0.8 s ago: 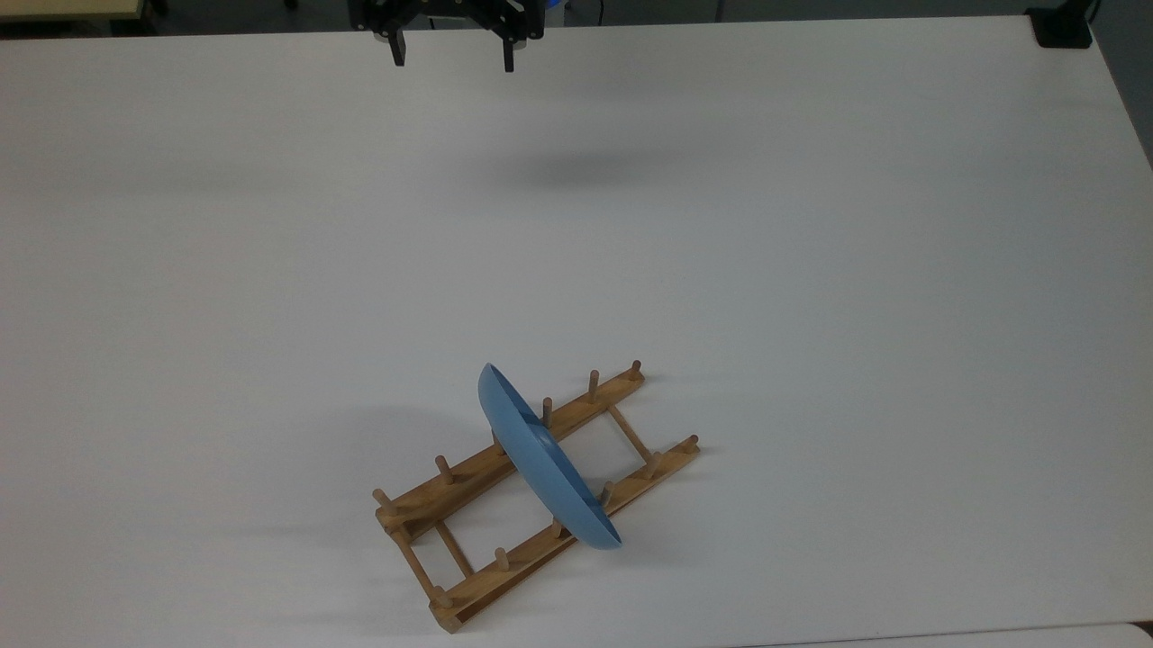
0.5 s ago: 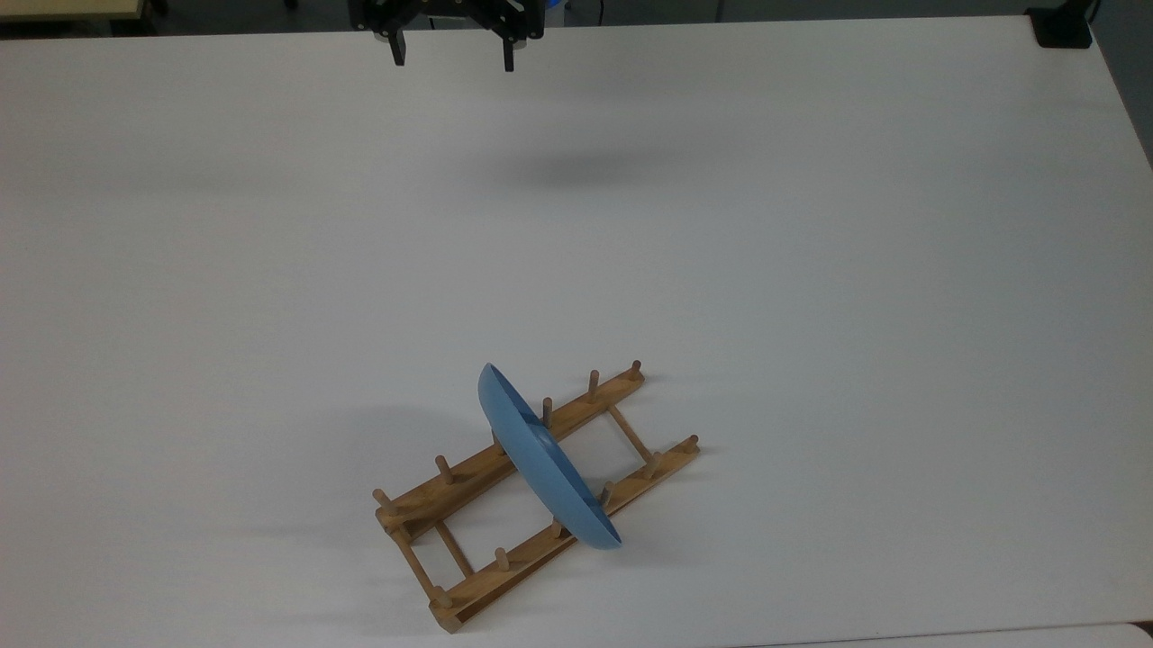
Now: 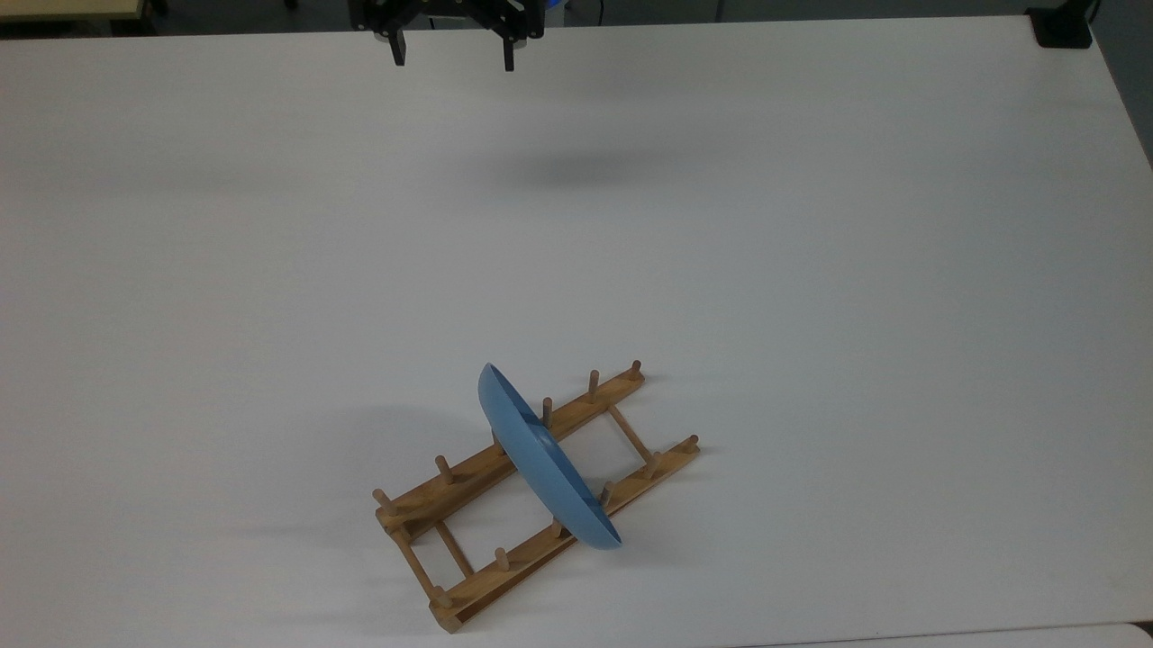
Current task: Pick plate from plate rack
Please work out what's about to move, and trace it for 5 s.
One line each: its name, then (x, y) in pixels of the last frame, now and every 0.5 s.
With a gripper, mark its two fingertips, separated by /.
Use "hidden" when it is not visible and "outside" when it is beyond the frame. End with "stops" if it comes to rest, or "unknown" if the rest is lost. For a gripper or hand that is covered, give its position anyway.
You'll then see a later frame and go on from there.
blue plate: (548, 457) (548, 457) (548, 457) (548, 457) (548, 457) (548, 457) (550, 460) (550, 455) (549, 421) (551, 346) (553, 222)
gripper: (406, 59)/(506, 64) (408, 135)/(514, 139) (434, 253)/(528, 269) (468, 324)/(519, 342) (472, 353)/(522, 373) (474, 367)/(516, 384) (486, 378)/(497, 382) (479, 377)/(484, 380) (441, 327)/(446, 330) (458, 310)/(464, 312) (460, 219)/(464, 218)

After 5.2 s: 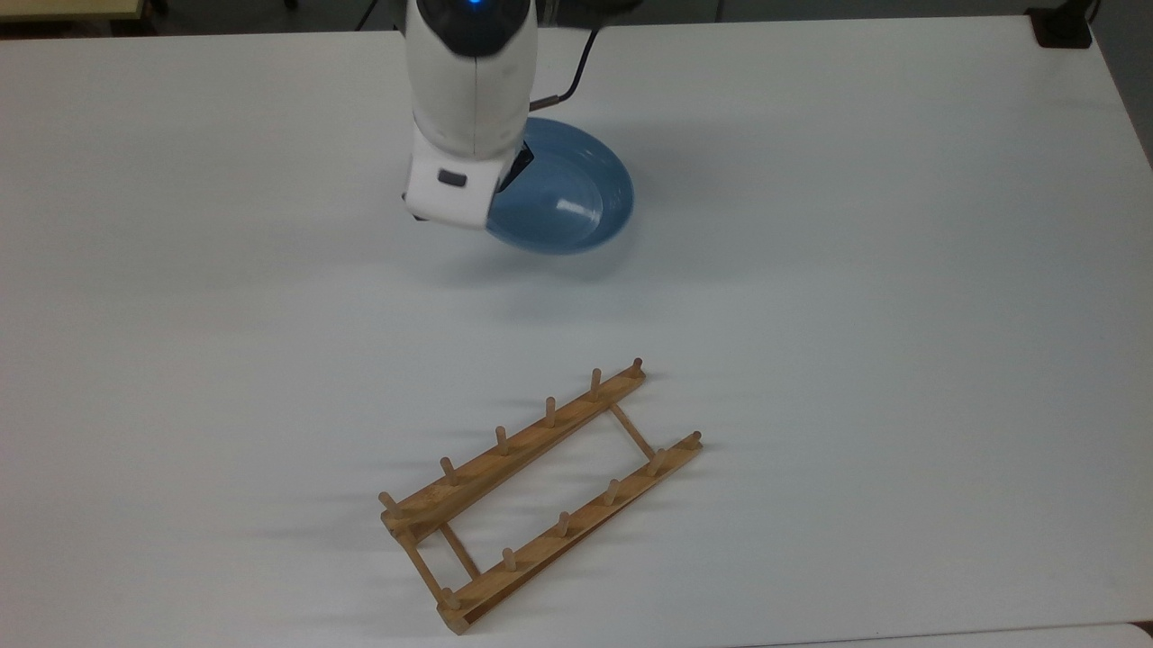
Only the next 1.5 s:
gripper: (467, 212)/(471, 210) (476, 223)/(479, 220) (456, 237)/(494, 212) (414, 172)/(505, 165)

